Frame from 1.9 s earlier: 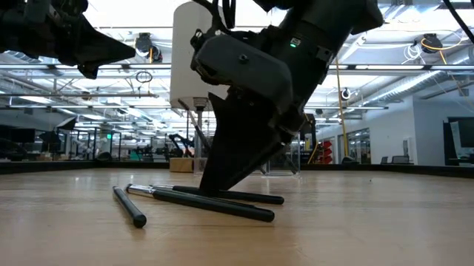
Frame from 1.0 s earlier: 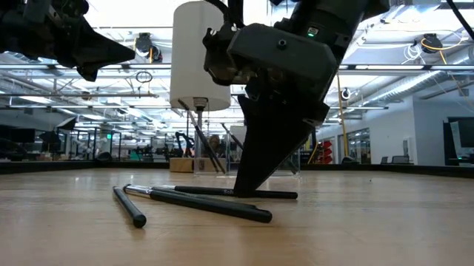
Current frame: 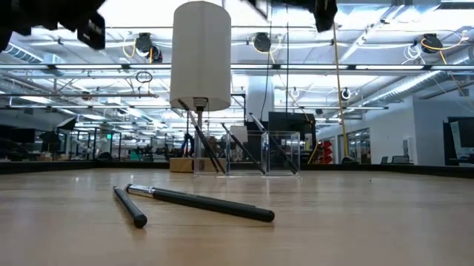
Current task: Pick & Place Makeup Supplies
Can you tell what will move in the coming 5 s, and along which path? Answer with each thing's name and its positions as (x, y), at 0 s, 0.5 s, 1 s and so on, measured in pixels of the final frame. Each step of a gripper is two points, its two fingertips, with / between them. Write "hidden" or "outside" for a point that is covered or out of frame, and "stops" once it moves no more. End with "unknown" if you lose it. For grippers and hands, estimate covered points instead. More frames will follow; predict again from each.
slim black makeup brush: (247, 1) (237, 1) (228, 2) (219, 3) (214, 3) (211, 6) (195, 16) (197, 43) (217, 75) (238, 97) (244, 112)
robot's left gripper: outside outside outside outside outside outside outside (187, 37)/(187, 37) (216, 52)/(216, 52) (236, 80)/(236, 80) (245, 99)/(246, 99)
robot's right gripper: outside outside outside outside (213, 6)/(213, 6) (212, 8)/(212, 8) (239, 39)/(247, 47) (287, 68)/(288, 76) (289, 65)/(290, 70) (289, 46)/(290, 50) (290, 38)/(290, 43)

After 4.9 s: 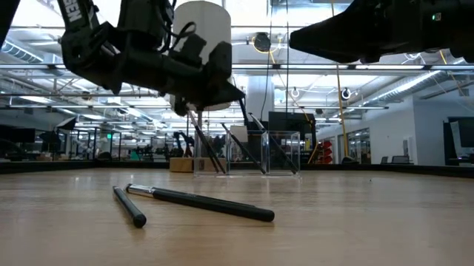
slim black makeup brush: (242, 109) (249, 120) (250, 129) (249, 135) (246, 139) (243, 142) stops
robot's left gripper: (241, 95)/(242, 95) (249, 106)/(250, 105) (248, 109)/(250, 108) (247, 89)/(251, 87) outside (120, 31)/(120, 31) (128, 25)/(127, 24) (124, 39)/(123, 37) (125, 35)/(124, 34) stops
robot's right gripper: (290, 38)/(290, 43) (290, 39)/(290, 45) (290, 39)/(290, 45) (289, 37)/(290, 43) (289, 38)/(290, 45) (284, 42)/(286, 49) (267, 51)/(268, 55) (184, 42)/(184, 42) (164, 155)/(164, 155) (161, 163)/(161, 163) (159, 166)/(159, 166)

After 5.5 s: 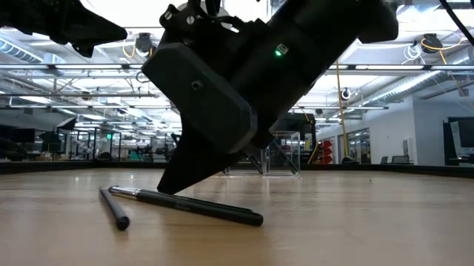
black makeup brush with silver ferrule: (184, 200) (183, 200) (183, 201) (183, 201) (183, 198) (184, 196) (187, 196) (187, 196) (185, 195) (218, 138) (253, 47)
thick black makeup brush with silver ferrule: (185, 205) (180, 206) (176, 207) (171, 208) stops
thin black makeup brush: (114, 208) (107, 208) (99, 209) (92, 210) stops
robot's right gripper: (175, 191)/(175, 191) (126, 89)/(126, 89) (138, 131)/(138, 131) (156, 154)/(165, 154) (160, 180)/(177, 178) (186, 213)/(200, 206) (273, 259)/(279, 247) outside/(269, 265) outside (232, 164)/(232, 164) (244, 33)/(244, 33)

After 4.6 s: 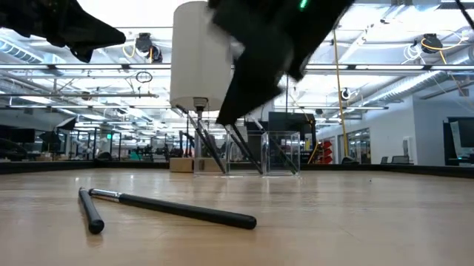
black makeup brush with silver ferrule: (226, 124) (259, 27) (256, 19) (249, 14) (248, 17) (246, 21) (243, 21) (237, 11) (233, 9) (229, 14) (225, 20)
robot's left gripper: (124, 39)/(123, 37) (122, 28)/(119, 25) outside outside outside outside outside outside outside outside outside
robot's right gripper: (228, 129)/(228, 129) (253, 25)/(253, 25) (253, 15)/(253, 15) (248, 13)/(248, 13) (246, 21)/(246, 21) (244, 24)/(244, 24) (243, 27)/(243, 27) (241, 9)/(241, 9) (233, 10)/(233, 10) (231, 21)/(231, 21) (219, 28)/(224, 40)

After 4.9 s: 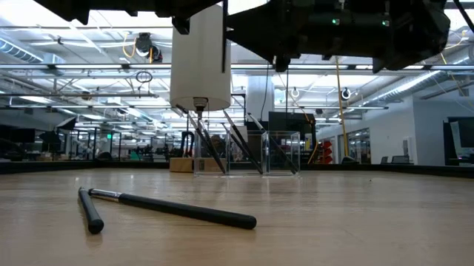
black makeup brush with silver ferrule: (225, 18) (223, 29) (221, 39) (232, 53) (245, 62) (246, 85) (246, 110) (244, 124) (242, 137) (241, 145) (241, 145)
robot's left gripper: outside (225, 3)/(225, 2) (226, 10)/(225, 6) outside outside (127, 10)/(127, 9) (140, 22)/(139, 21) stops
robot's right gripper: (226, 27)/(229, 37) (208, 24)/(211, 32) (208, 33)/(208, 33) (227, 58)/(227, 58) (234, 57)/(234, 57) (240, 78)/(240, 78) (239, 108)/(239, 108) (236, 128)/(236, 128) (237, 132)/(238, 132) (233, 99)/(237, 101) (251, 60)/(251, 61)

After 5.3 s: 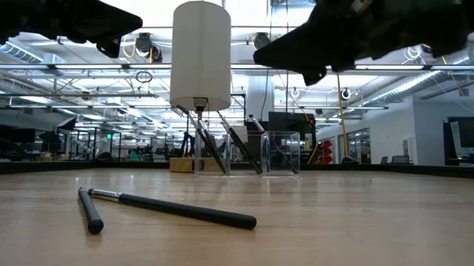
thick black makeup brush with silver ferrule: (172, 208) (172, 208) (172, 208) (172, 208) (172, 208) (175, 206) (186, 203) (195, 199) (204, 196) (211, 193) (214, 194)
robot's left gripper: (141, 24)/(140, 23) (143, 23)/(143, 23) (144, 14)/(142, 12) (140, 24)/(139, 23) (141, 23)/(139, 22) (141, 24)/(139, 22) (141, 24)/(138, 22) (142, 24)/(139, 21) (141, 25)/(138, 22) stops
robot's right gripper: (254, 56)/(254, 57) (215, 46)/(215, 46) (99, 56)/(100, 56) (130, 158)/(165, 164) (154, 199)/(183, 198) (190, 229)/(210, 223) (220, 237)/(226, 233) (244, 256)/(252, 248) (264, 249)/(268, 243) (271, 247)/(273, 242) (254, 222)/(254, 222)

